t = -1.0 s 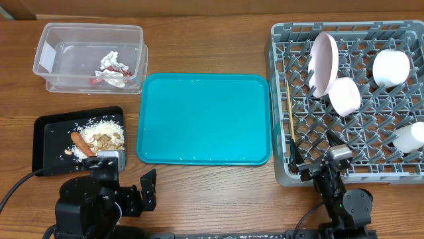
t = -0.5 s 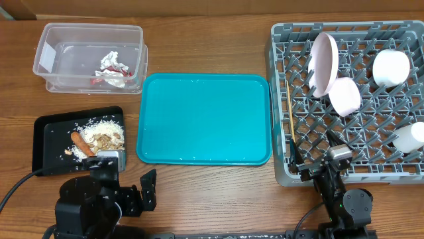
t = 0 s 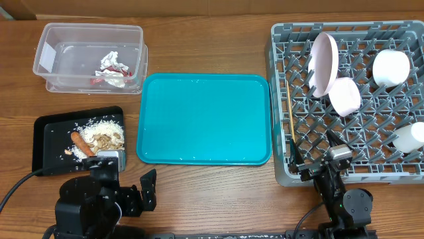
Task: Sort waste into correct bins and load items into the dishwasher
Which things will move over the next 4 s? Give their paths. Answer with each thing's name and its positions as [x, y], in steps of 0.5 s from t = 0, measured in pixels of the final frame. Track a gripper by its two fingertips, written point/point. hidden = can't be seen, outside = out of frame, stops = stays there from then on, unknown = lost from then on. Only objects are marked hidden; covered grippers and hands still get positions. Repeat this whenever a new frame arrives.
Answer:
robot's left gripper: [115, 172]/[154, 171] [104, 164]/[143, 159] [110, 138]/[147, 138] [113, 141]/[148, 140] stops

